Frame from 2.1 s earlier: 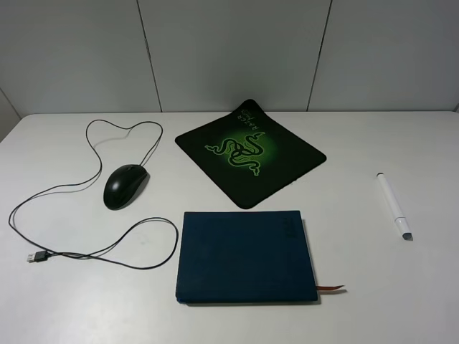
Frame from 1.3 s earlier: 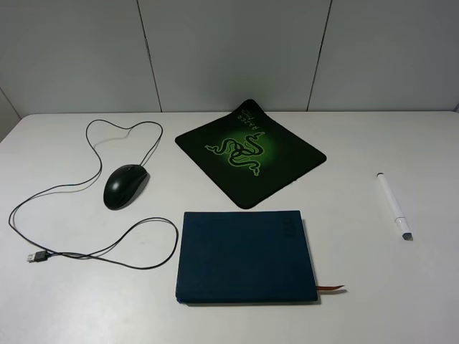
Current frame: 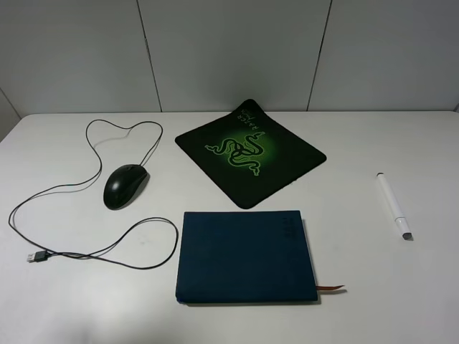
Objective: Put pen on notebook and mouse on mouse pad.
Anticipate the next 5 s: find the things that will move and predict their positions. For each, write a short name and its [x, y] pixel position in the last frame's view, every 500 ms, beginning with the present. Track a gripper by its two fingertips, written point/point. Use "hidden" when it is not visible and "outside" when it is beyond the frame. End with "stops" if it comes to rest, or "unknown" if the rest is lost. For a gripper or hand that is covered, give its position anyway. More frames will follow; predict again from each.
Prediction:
black wired mouse: [125, 186] [125, 186] [125, 186] [125, 186] [125, 186] [125, 186] [125, 186] [124, 186] [114, 166] [124, 141] [163, 122]
left gripper: outside [1, 158]/[52, 168] [37, 164]/[86, 173] [72, 170]/[120, 179] [90, 177]/[137, 185] [99, 183]/[144, 192] [104, 186]/[143, 193] [107, 186]/[138, 192] [97, 165]/[130, 173] [106, 141]/[141, 150] [146, 120]/[180, 129]

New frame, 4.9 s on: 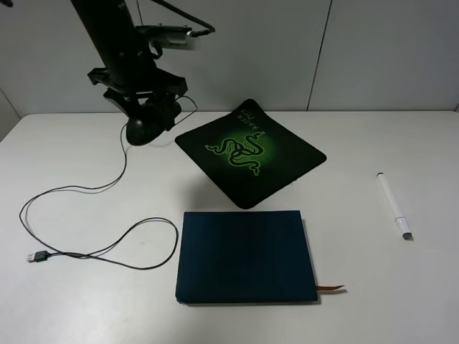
black wired mouse: [151, 122] [201, 122] [219, 126] [230, 130] [241, 134] [243, 141] [243, 145] stops
left gripper: [134, 120]/[169, 130] [185, 119]/[218, 128] [203, 122]/[235, 131] [214, 127]/[244, 135] [224, 131]/[253, 139] [226, 133]/[256, 141] [219, 130]/[253, 139] [208, 124]/[246, 134] [196, 118]/[239, 129] [185, 97]/[234, 112] [144, 81]/[201, 98]

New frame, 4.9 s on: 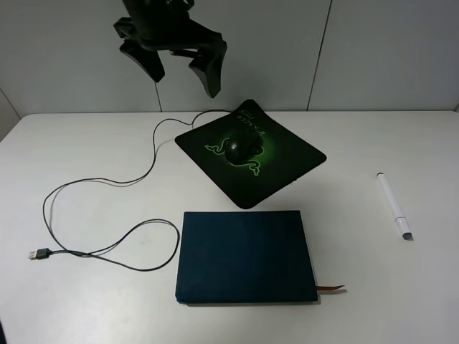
left gripper: [158, 81]/[213, 97] [71, 85]/[134, 107] [5, 167]/[12, 184] outside outside outside outside outside outside outside outside

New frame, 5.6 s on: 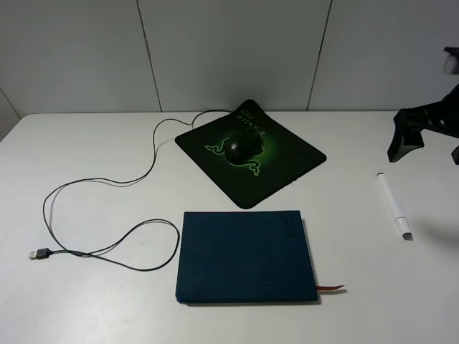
white marker pen: [394, 206] [394, 206] [394, 206] [394, 206] [391, 207] [384, 209] [383, 205] [378, 198] [352, 210] [318, 224] [268, 243]
right gripper: [391, 161]/[455, 162] [377, 181]/[435, 180] [362, 201]/[415, 198] [355, 211]/[404, 207] [359, 212]/[399, 209] [370, 211]/[390, 209] [376, 206]/[389, 204] [369, 201]/[384, 198] [341, 211]/[355, 205] [306, 225]/[320, 218] [259, 248]/[271, 239]

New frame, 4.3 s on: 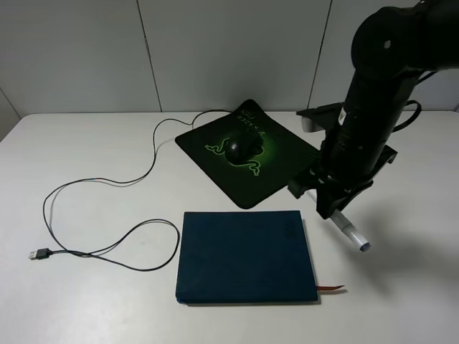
white marker pen: [336, 217] [286, 236] [251, 249] [241, 251] [238, 246] [239, 249] stops
right gripper: [323, 217]/[337, 210] [276, 240]/[289, 231] [242, 255]/[255, 245] [233, 256]/[245, 247] [230, 251]/[242, 242] [218, 260]/[258, 230] [212, 265]/[264, 224] [211, 257]/[264, 216] [217, 246]/[271, 204] [245, 225]/[300, 180] [286, 192]/[346, 143]

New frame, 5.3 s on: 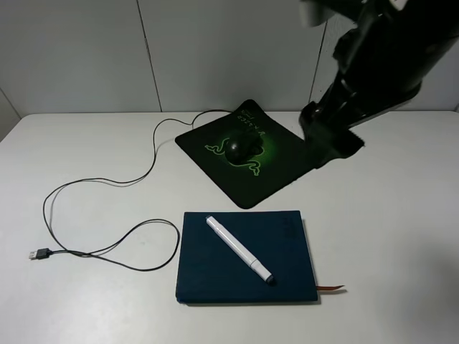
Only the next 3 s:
right gripper: [317, 166]/[382, 115] [404, 165]/[458, 127] [452, 190]/[458, 154] outside outside outside outside

